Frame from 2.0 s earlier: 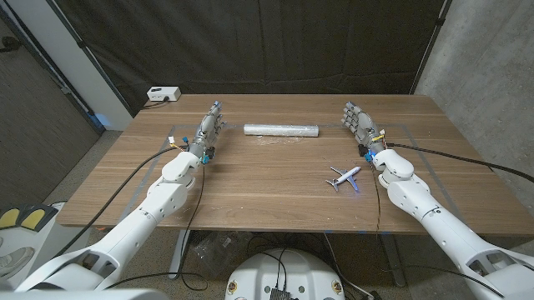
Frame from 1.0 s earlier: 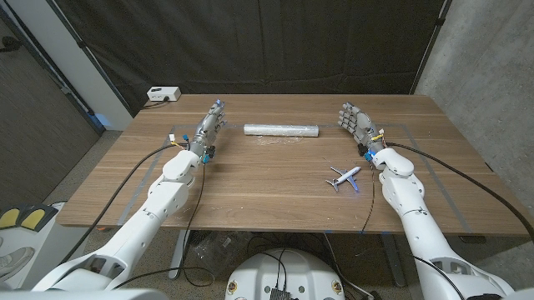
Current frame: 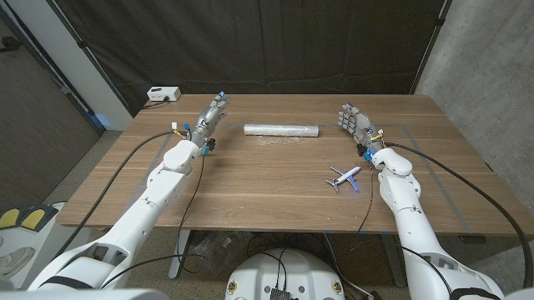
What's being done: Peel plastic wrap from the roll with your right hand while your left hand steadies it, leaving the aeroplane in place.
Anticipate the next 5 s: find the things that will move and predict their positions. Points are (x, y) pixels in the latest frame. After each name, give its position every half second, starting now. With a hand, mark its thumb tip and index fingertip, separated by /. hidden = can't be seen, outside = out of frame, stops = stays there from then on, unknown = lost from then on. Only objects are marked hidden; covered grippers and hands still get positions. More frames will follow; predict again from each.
left robot hand: (229, 98)/(223, 92) (236, 92)/(228, 84) (241, 89)/(233, 80) (247, 89)/(240, 79) (253, 89)/(248, 78) (258, 94)/(255, 84) (264, 100)/(262, 88) (266, 108)/(266, 96) (268, 115)/(269, 103) (271, 120)/(271, 107) (272, 124)/(274, 112)

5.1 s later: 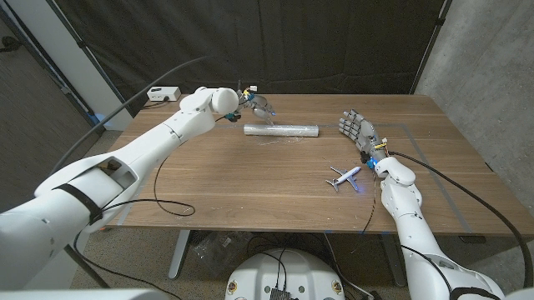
plastic wrap roll: (281, 131) (281, 131) (281, 131) (281, 131) (281, 131) (281, 131) (281, 132) (281, 132) (283, 128) (285, 123) (287, 118)
left robot hand: (273, 124)/(275, 113) (275, 127)/(277, 116) (277, 130)/(279, 118) (279, 133)/(282, 120) (282, 135)/(285, 123) (282, 137)/(286, 125) (282, 140)/(286, 127) (282, 140)/(285, 127) (284, 134)/(285, 122) (288, 127)/(285, 116) (291, 119)/(285, 110)

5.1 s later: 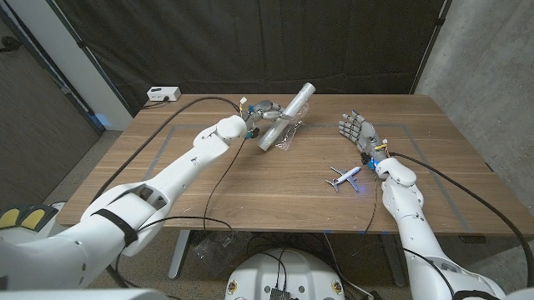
plastic wrap roll: (287, 117) (288, 112) (289, 108) (288, 105) (288, 102) (290, 101) (292, 102) (292, 103) (289, 104) (285, 106) (282, 111)
left robot hand: (291, 118)/(285, 109) (292, 113)/(287, 107) (292, 108)/(288, 105) (289, 103)/(289, 103) (287, 99)/(290, 99) (287, 96)/(295, 96) (286, 96)/(298, 95) (286, 97)/(299, 96) (285, 96)/(297, 93) (282, 96)/(293, 91) (275, 99)/(292, 97)
right robot hand: (352, 112)/(343, 115) (351, 111)/(342, 115) (350, 110)/(341, 114) (349, 109)/(339, 113) (347, 107)/(337, 111) (346, 105)/(336, 110) (345, 104)/(336, 109) (345, 104)/(336, 109) (344, 104)/(335, 109) (341, 103)/(332, 108) (332, 98)/(326, 102)

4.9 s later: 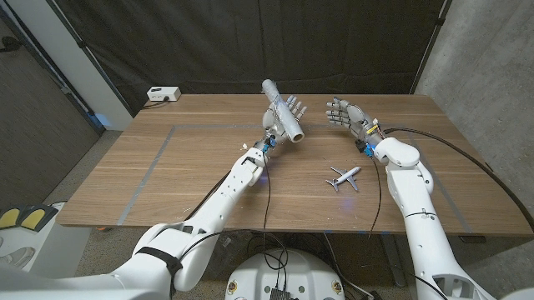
plastic wrap roll: (283, 111) (276, 112) (269, 114) (263, 112) (259, 104) (261, 100) (265, 101) (270, 103) (272, 104) stops
left robot hand: (277, 98)/(292, 96) (268, 103)/(291, 101) (267, 104)/(289, 102) (266, 102)/(285, 102) (267, 99)/(283, 101) (270, 98)/(286, 101) (274, 100)/(289, 105) (279, 103)/(292, 108) (283, 102)/(295, 107) (288, 100)/(299, 105) (290, 98)/(301, 103)
right robot hand: (335, 98)/(327, 103) (324, 95)/(320, 99) (310, 95)/(313, 93) (301, 93)/(306, 88) (294, 91)/(301, 85) (288, 90)/(296, 86) (284, 90)/(291, 87) (280, 91)/(286, 88) (278, 89)/(284, 87) (277, 87)/(282, 85) (276, 85)/(281, 84)

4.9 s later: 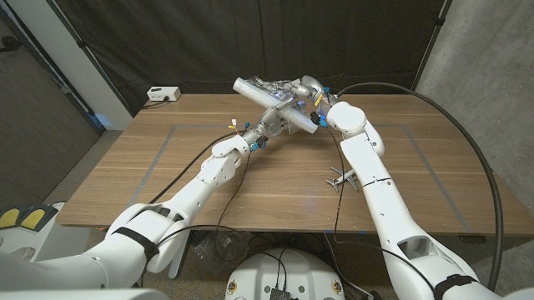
plastic wrap roll: (275, 105) (277, 110) (280, 114) (282, 117) (282, 120) (282, 122) (280, 121) (278, 120) (275, 121) (273, 123) (272, 125)
left robot hand: (291, 99)/(302, 103) (283, 94)/(297, 100) (278, 93)/(294, 97) (274, 95)/(292, 95) (269, 97)/(291, 98) (264, 97)/(289, 99) (260, 97)/(285, 99) (257, 97)/(282, 99) (254, 98)/(280, 98) stops
right robot hand: (276, 85)/(280, 83) (277, 86)/(282, 85) (278, 85)/(282, 83) (279, 82)/(283, 79) (281, 75)/(286, 72) (284, 68)/(289, 66) (288, 62)/(292, 60) (292, 56)/(296, 55) (296, 51)/(299, 50) (294, 48)/(302, 46) (290, 45)/(303, 42)

